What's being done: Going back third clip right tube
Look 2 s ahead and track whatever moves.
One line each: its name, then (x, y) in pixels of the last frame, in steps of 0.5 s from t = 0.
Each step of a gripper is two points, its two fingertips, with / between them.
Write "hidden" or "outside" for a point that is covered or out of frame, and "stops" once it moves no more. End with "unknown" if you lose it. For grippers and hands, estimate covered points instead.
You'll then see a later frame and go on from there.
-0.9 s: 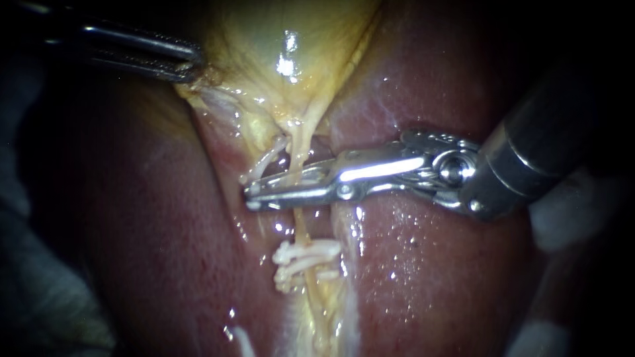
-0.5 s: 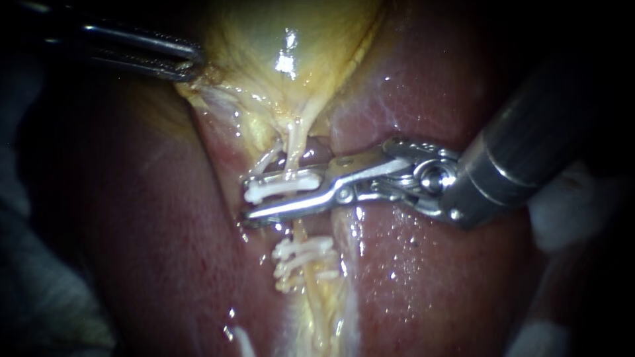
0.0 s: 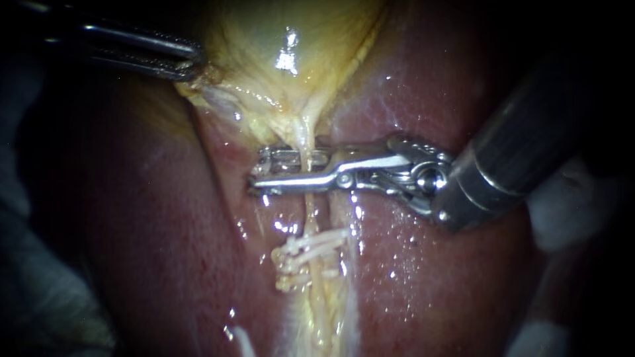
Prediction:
white surgical clip: (293, 182) (299, 181) (297, 181) (304, 183) (311, 185)
yellow-green gallbladder: (285, 60) (285, 60) (285, 60) (291, 63) (297, 67)
left gripper: (204, 56)/(196, 74) (202, 57)/(195, 75) (200, 57)/(192, 76) (220, 71)/(212, 90) (241, 85)/(232, 103)
right gripper: (258, 154)/(249, 185) (299, 148)/(296, 195) (357, 159)/(357, 219) (387, 162)/(390, 226) (395, 161)/(398, 224)

